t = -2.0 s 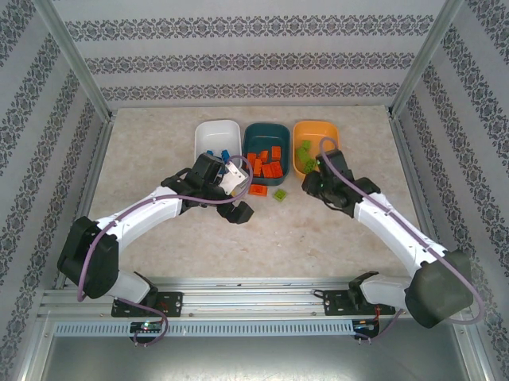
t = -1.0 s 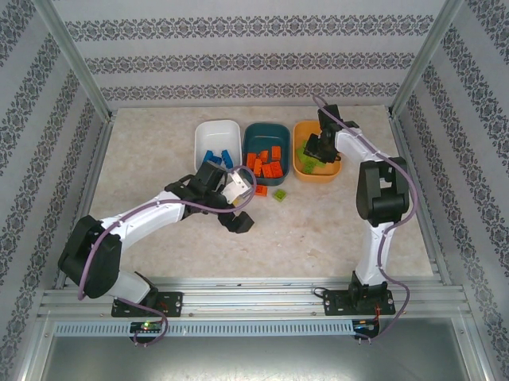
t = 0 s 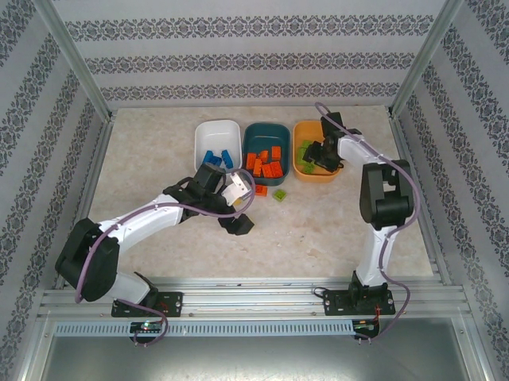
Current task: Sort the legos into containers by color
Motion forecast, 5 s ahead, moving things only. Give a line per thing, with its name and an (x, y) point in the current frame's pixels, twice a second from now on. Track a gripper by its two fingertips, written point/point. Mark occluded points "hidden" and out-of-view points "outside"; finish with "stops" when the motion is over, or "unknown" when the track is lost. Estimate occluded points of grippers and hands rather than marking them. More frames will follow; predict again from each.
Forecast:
robot's left gripper: (240, 203)/(253, 224) (240, 199)/(252, 222) (236, 196)/(249, 220) stops
robot's right gripper: (309, 160)/(322, 166) (297, 151)/(313, 153) (273, 182)/(295, 172) (266, 196)/(285, 184) (273, 201)/(290, 190) (274, 197)/(289, 188) (275, 195)/(286, 189) (279, 198)/(286, 194) (280, 200)/(287, 198) (302, 162)/(309, 163) (313, 155)/(319, 158)

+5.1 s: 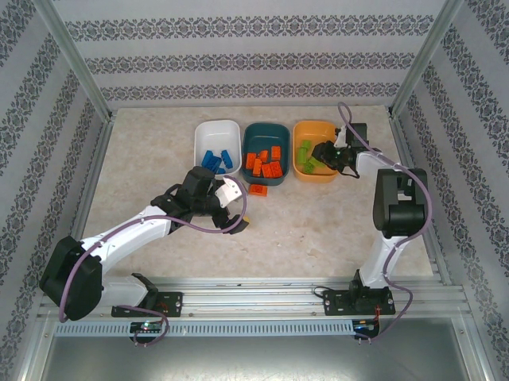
robot's left gripper: (235, 195)/(248, 219) (237, 196)/(249, 220) (237, 195)/(249, 220) (223, 179)/(243, 199) (190, 165)/(215, 169) stops
robot's right gripper: (313, 154)/(319, 158) (313, 151)/(323, 159) (317, 139)/(327, 146) (297, 141)/(307, 147) (261, 175)/(278, 175) (246, 197)/(269, 196) (245, 191)/(269, 192) (249, 190)/(270, 191) (250, 189)/(267, 190) (257, 196)/(271, 197) (272, 189)/(287, 192)

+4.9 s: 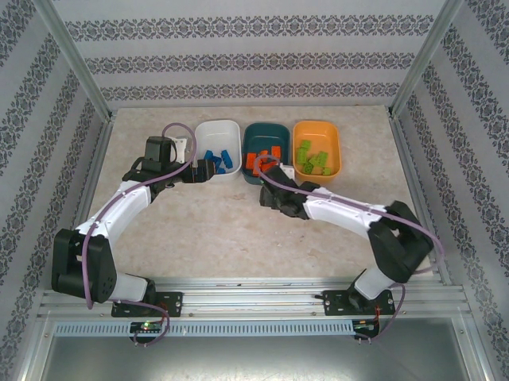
robot's left gripper: (187, 167)/(211, 167) (188, 168)/(212, 168) (188, 168)/(212, 168) (190, 169)/(213, 169) (190, 170)/(213, 170) (190, 170)/(214, 170) (190, 170)/(214, 170) (190, 170)/(214, 170) (191, 171)/(214, 171) (193, 169)/(216, 170) (176, 165)/(201, 167)
robot's right gripper: (267, 196)/(282, 197) (282, 148)/(297, 152) (268, 131)/(281, 134) (268, 139)/(281, 142) (266, 139)/(278, 142) (264, 141)/(276, 143) (261, 138)/(273, 141) (256, 138)/(274, 141) (255, 141)/(273, 144) (255, 129)/(279, 131) (299, 143)/(326, 135)

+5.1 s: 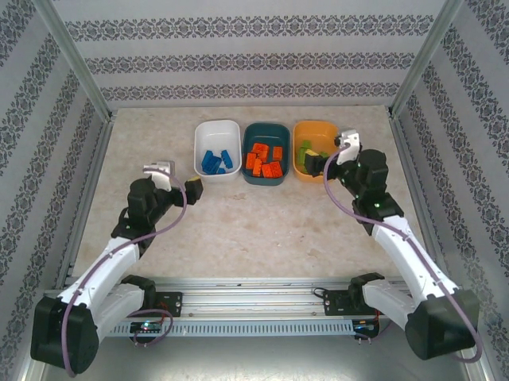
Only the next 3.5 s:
robot's left gripper: (172, 173)/(198, 177) (154, 170)/(184, 172) (137, 176)/(168, 175) (146, 179)/(175, 178) (153, 179)/(181, 180) (147, 179)/(174, 178) stops
robot's right gripper: (309, 150)/(337, 142) (332, 170)/(362, 170) (329, 172)/(357, 171) (329, 170)/(356, 170) (328, 170)/(356, 170) (328, 173)/(356, 172) (332, 180)/(360, 181) (331, 169)/(358, 170)

